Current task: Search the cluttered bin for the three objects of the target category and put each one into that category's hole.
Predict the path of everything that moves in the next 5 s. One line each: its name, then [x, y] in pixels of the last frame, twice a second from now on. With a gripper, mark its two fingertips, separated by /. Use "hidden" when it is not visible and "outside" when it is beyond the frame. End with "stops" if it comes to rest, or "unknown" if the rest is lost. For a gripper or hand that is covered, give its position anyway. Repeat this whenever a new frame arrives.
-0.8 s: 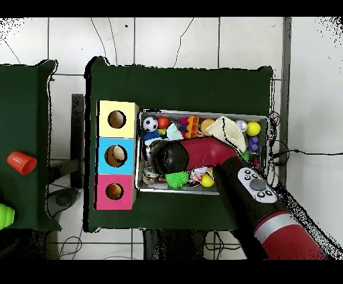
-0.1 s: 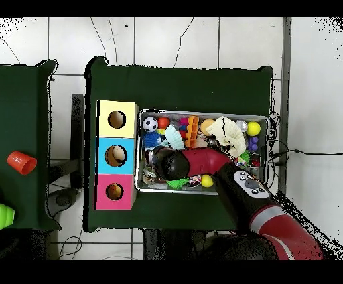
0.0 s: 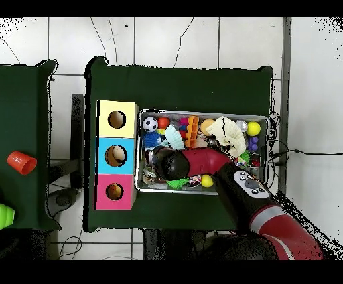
light blue cloth: [168, 145] [168, 145] [169, 146] [171, 147] [174, 148] [175, 148] [177, 150] [184, 151] [192, 150] [199, 148] [206, 146]
gripper: [151, 151]/[160, 149] [156, 153]/[156, 153] [157, 153]/[157, 153] [166, 154]/[166, 154] [173, 156]/[173, 156] [176, 156]/[176, 156] [181, 158]/[181, 158] [197, 159]/[197, 159] [214, 152]/[214, 152] [220, 142]/[220, 142] [230, 133]/[230, 133]

